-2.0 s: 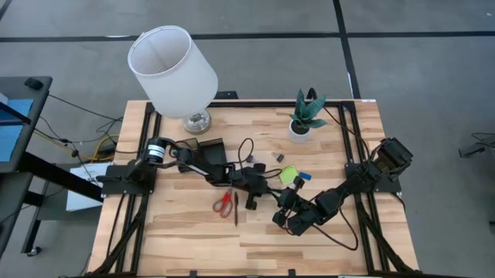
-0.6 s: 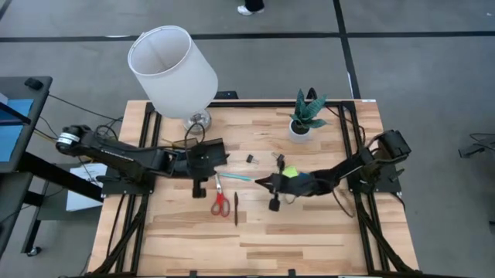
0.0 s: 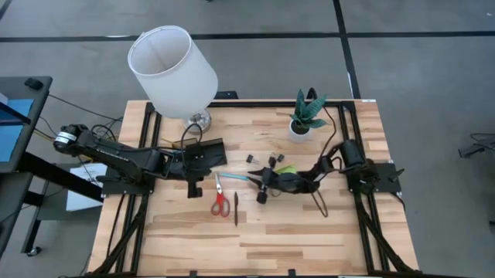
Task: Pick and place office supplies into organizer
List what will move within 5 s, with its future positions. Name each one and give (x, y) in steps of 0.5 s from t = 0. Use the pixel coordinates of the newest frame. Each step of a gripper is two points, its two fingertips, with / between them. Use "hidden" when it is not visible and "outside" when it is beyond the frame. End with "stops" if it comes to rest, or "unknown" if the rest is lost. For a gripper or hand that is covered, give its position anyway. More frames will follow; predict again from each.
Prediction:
teal pen: (235, 177) (235, 177) (235, 177) (236, 176) (236, 175) (236, 171) (229, 146) (209, 140) (203, 141) (199, 143) (195, 141)
robot's left gripper: (211, 171)/(211, 171) (210, 171)/(210, 171) (208, 176)/(208, 176) (207, 181)/(207, 181) (208, 181)/(208, 181) (207, 183)/(207, 183) (202, 188)/(202, 188) (185, 167)/(185, 167) (175, 165)/(175, 165) stops
robot's right gripper: (246, 177)/(248, 173) (243, 178)/(245, 172) (245, 180)/(246, 175) (243, 183)/(243, 178) (243, 181)/(243, 180) (239, 179)/(239, 178) (237, 148)/(237, 147) (214, 140)/(214, 138) (206, 139)/(206, 138) (203, 143)/(204, 142) (201, 142)/(202, 141)

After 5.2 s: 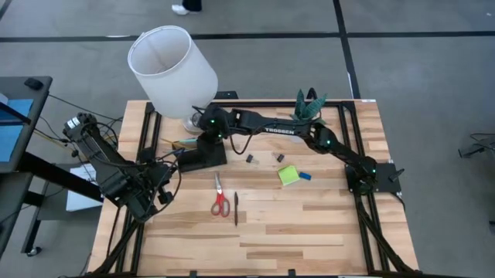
robot's left gripper: (176, 168)/(176, 168) (175, 169)/(175, 169) (176, 153)/(178, 156) (185, 142)/(191, 151) (185, 146)/(188, 152) (186, 149)/(186, 149) (186, 150)/(186, 150) (188, 154)/(188, 154) stops
robot's right gripper: (198, 141)/(198, 139) (196, 143)/(196, 141) (194, 147)/(194, 146) (188, 153)/(188, 151) (184, 157)/(184, 156) (185, 157)/(185, 156) (186, 156)/(186, 154) (188, 155)/(188, 154) stops

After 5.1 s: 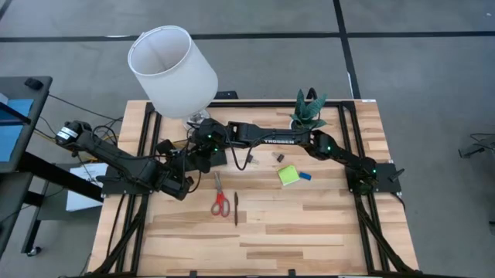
robot's left gripper: (189, 154)/(189, 154) (185, 153)/(185, 154) (181, 137)/(182, 137) (177, 138)/(178, 138) (180, 136)/(182, 137) (182, 136)/(187, 137) (185, 128)/(191, 130) (202, 162)/(206, 167) (205, 196)/(208, 202) (212, 207)/(214, 212) (214, 203)/(217, 209)
robot's right gripper: (190, 156)/(191, 151) (191, 149)/(192, 141) (221, 135)/(223, 126) (223, 138)/(225, 128) (223, 138)/(226, 128) (227, 141)/(229, 132) (231, 143)/(233, 134) (257, 132)/(260, 123) (251, 157)/(252, 150) (267, 162)/(269, 155) (260, 186)/(261, 179)

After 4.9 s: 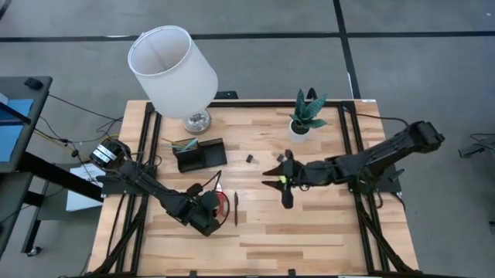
black pen: (236, 208) (236, 208) (236, 208) (236, 208) (236, 208) (236, 208) hidden hidden (220, 193) (205, 176) (187, 156)
robot's left gripper: (214, 204)/(217, 209) (219, 207)/(221, 213) (219, 216)/(220, 221) (212, 226)/(213, 229) (211, 224)/(211, 227) (209, 224)/(210, 227) (209, 225)/(209, 228) (208, 226)/(209, 228) (209, 222)/(210, 225) (193, 191)/(195, 194) (188, 179)/(190, 182)
robot's right gripper: (262, 182)/(262, 175) (254, 204)/(254, 198) (237, 226)/(233, 220) (237, 218)/(232, 214) (237, 222)/(232, 218) (236, 221)/(231, 217) (237, 219)/(235, 217) (236, 218)/(234, 216) (227, 212)/(226, 211) (201, 183)/(200, 182) (195, 153)/(195, 152)

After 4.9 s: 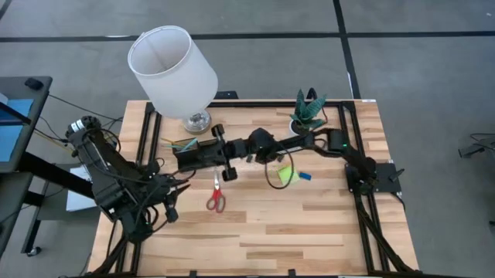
black pen: (190, 160) (176, 141) (176, 143) (178, 144) (182, 143) stops
robot's left gripper: (189, 181)/(190, 184) (188, 178)/(189, 182) (187, 179)/(189, 182) (188, 180)/(189, 183) (187, 183)/(188, 186) (187, 186)/(188, 189) (191, 196)/(192, 199) (197, 202)/(198, 205) (196, 199)/(198, 202) (193, 197)/(194, 199) (190, 201)/(192, 204)
robot's right gripper: (200, 158)/(199, 156) (173, 137)/(173, 135) (173, 137)/(173, 136) (173, 142)/(174, 138) (180, 150)/(178, 146) (209, 184)/(203, 183) (203, 152)/(198, 147) (260, 174)/(259, 169) (239, 206)/(236, 203) (224, 211)/(220, 206) (222, 209)/(217, 206)

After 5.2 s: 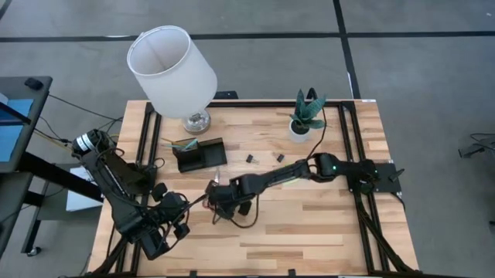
red-handled scissors: (214, 193) (213, 193) (213, 194) (215, 195) (217, 196) (217, 195) (210, 193) (212, 211) stops
robot's left gripper: (190, 202)/(191, 205) (189, 202)/(191, 205) (190, 203)/(191, 206) (189, 203)/(191, 206) (189, 203)/(191, 206) (189, 204)/(190, 206) (190, 205)/(191, 208) (185, 210)/(186, 213) (188, 211)/(190, 215) (194, 209)/(197, 214) (201, 205)/(204, 210)
robot's right gripper: (223, 202)/(218, 199) (223, 203)/(218, 201) (218, 206)/(213, 204) (226, 209)/(221, 206) (222, 211)/(218, 208) (223, 211)/(219, 209) (211, 208)/(211, 208) (200, 210)/(200, 210) (205, 225)/(205, 225) (229, 220)/(229, 220) (258, 203)/(258, 203)

